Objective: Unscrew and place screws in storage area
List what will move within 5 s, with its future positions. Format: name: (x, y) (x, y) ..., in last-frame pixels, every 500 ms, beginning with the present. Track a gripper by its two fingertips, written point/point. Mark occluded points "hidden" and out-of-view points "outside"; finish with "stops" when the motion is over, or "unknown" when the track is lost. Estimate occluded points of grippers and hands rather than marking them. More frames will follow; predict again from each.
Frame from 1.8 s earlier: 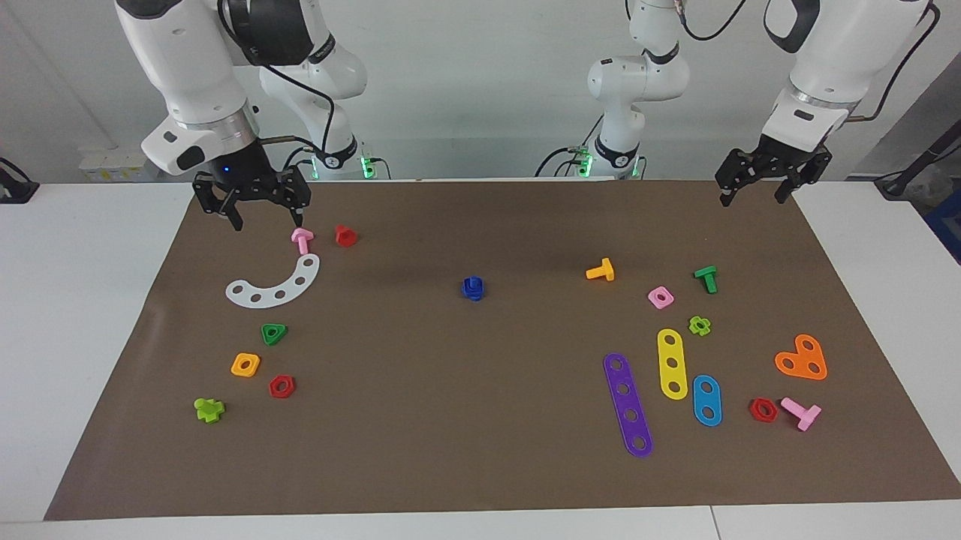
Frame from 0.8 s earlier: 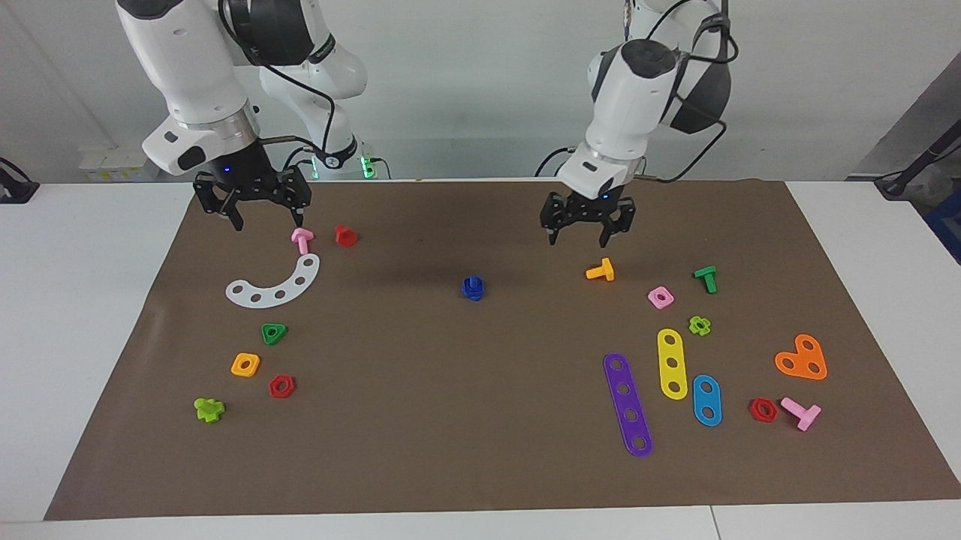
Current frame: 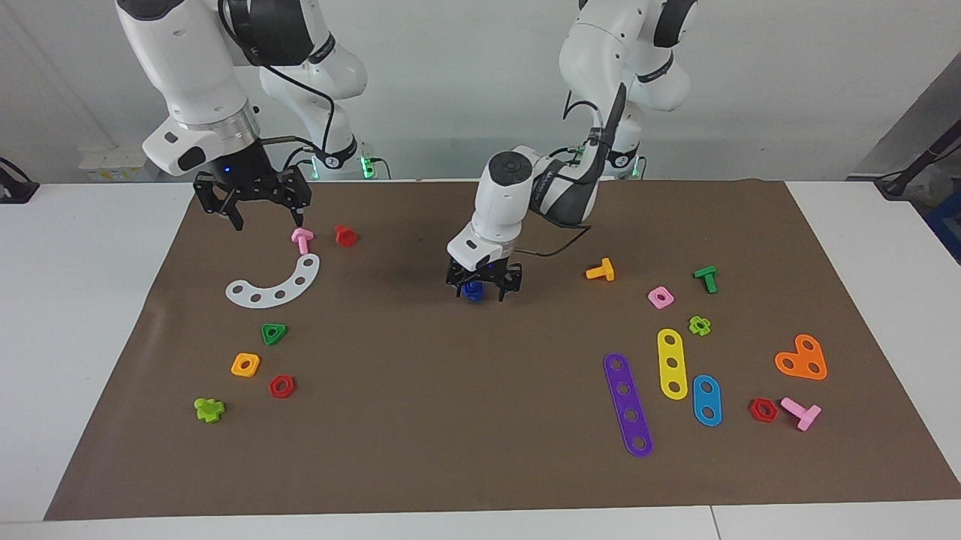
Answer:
blue square nut: (473, 285) (473, 285) (473, 284) (476, 282) (481, 281) (516, 287) (597, 313) (623, 322) stops
robot's left gripper: (458, 293)/(496, 297) (454, 289)/(487, 295) (461, 290)/(493, 297) (464, 291)/(486, 296) (467, 291)/(486, 295) (493, 291)/(515, 293) (608, 325)/(629, 325) (616, 331)/(635, 331) (633, 321)/(672, 320) (737, 272)/(777, 271) (759, 218)/(803, 213)
robot's right gripper: (242, 226)/(297, 222) (242, 226)/(297, 223) (242, 226)/(297, 223) (242, 226)/(297, 223) (242, 227)/(297, 223) (255, 235)/(310, 232) (327, 257)/(377, 253) (403, 283)/(448, 281) (447, 291)/(488, 289) (461, 289)/(496, 288) (464, 289)/(492, 289)

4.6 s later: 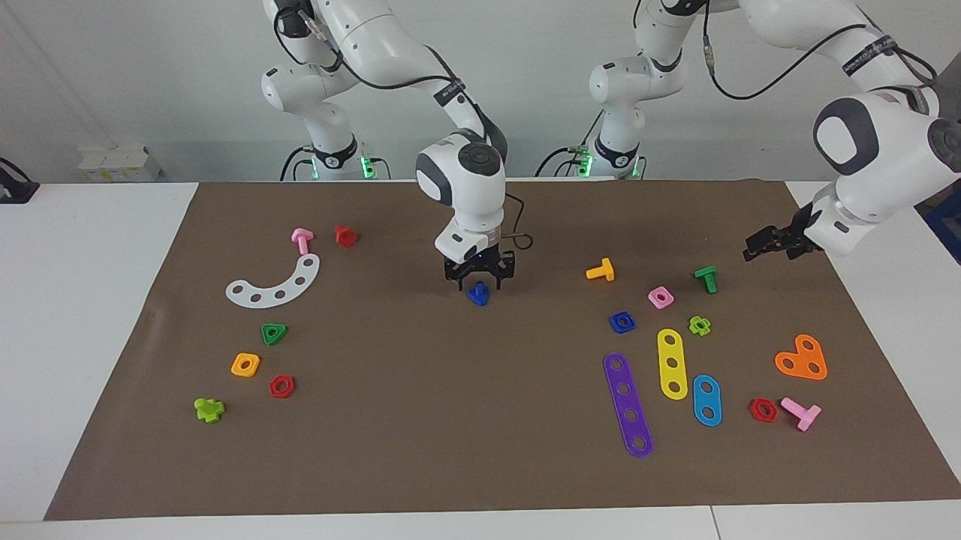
blue screw: (478, 293) (478, 294) (451, 293) (385, 305) (320, 327) (326, 341) stops
robot's left gripper: (749, 257)/(789, 255) (756, 206)/(801, 200) (752, 211)/(799, 203) (748, 212)/(798, 205) (744, 210)/(793, 204) (742, 208)/(791, 203) (740, 206)/(788, 201) (742, 206)/(792, 200) (737, 204)/(789, 202) stops
robot's right gripper: (461, 289)/(496, 288) (468, 290)/(488, 290) (459, 289)/(467, 289) (376, 297)/(384, 298) (312, 322)/(321, 323) (314, 335)/(327, 336) (289, 319)/(333, 322) (259, 281)/(310, 285) (249, 253)/(305, 252) (240, 220)/(298, 216) (244, 213)/(302, 207)

